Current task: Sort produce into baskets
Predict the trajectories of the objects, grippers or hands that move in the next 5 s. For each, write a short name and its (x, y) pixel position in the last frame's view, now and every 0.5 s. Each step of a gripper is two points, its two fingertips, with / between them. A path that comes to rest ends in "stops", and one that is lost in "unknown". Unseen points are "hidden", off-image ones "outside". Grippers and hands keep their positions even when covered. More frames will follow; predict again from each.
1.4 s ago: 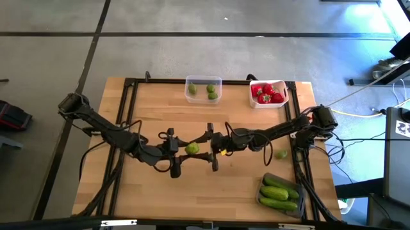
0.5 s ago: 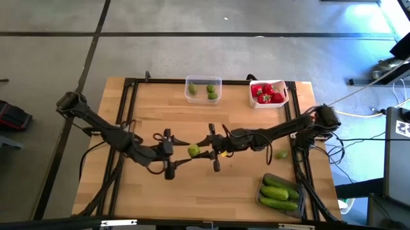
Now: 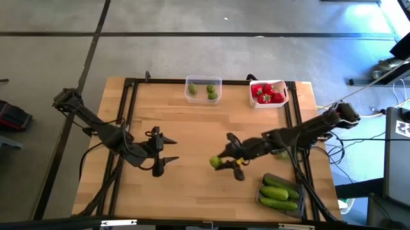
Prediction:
green cucumber: (216, 162) (239, 172) (262, 183) (278, 183) (280, 183) (281, 183) (284, 185) stops
robot's left gripper: (177, 144)/(179, 157) (177, 141)/(179, 155) (177, 139)/(180, 153) (178, 136)/(181, 149) stops
robot's right gripper: (216, 165)/(215, 160) (243, 187)/(243, 183) (262, 197)/(263, 193) (278, 184)/(280, 180) (281, 184)/(283, 181) (282, 188)/(287, 180) (278, 181)/(284, 173) (270, 161)/(278, 155) (275, 158)/(284, 149) (279, 158)/(288, 150) (276, 156)/(286, 149)

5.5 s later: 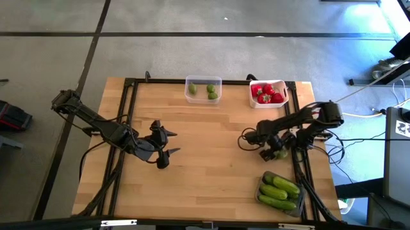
small green fruit: (281, 153) (280, 153) hidden hidden hidden (205, 90) (202, 95) stops
robot's left gripper: (177, 135)/(180, 148) (177, 135)/(180, 148) (177, 135)/(180, 148) (178, 133)/(181, 145) (178, 133)/(181, 145) (178, 133)/(181, 145) (178, 133)/(181, 145) (179, 138)/(179, 139) (179, 131)/(179, 131) (166, 127)/(166, 128) (158, 124)/(158, 125)
robot's right gripper: (277, 158)/(287, 151) (279, 155)/(284, 150) (248, 139)/(252, 133) (213, 115)/(217, 109) (203, 94)/(208, 90) (202, 90)/(208, 85) (201, 91)/(208, 85) (219, 107)/(220, 102) (228, 124)/(228, 124) (235, 126)/(235, 125) (240, 128)/(240, 128)

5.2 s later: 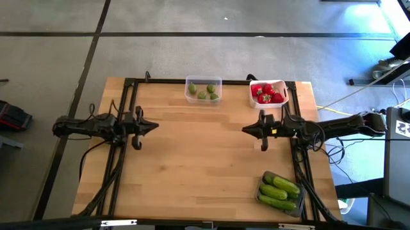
robot's left gripper: (158, 125)/(158, 126) (161, 128)/(161, 128) (161, 126)/(161, 126) (161, 125)/(161, 126) (161, 129)/(161, 130) (161, 132)/(161, 132) (162, 137)/(161, 138) stops
robot's right gripper: (242, 129)/(242, 128) (247, 129)/(247, 129) (247, 131)/(247, 131) (254, 126)/(254, 126) (256, 133)/(256, 132) stops

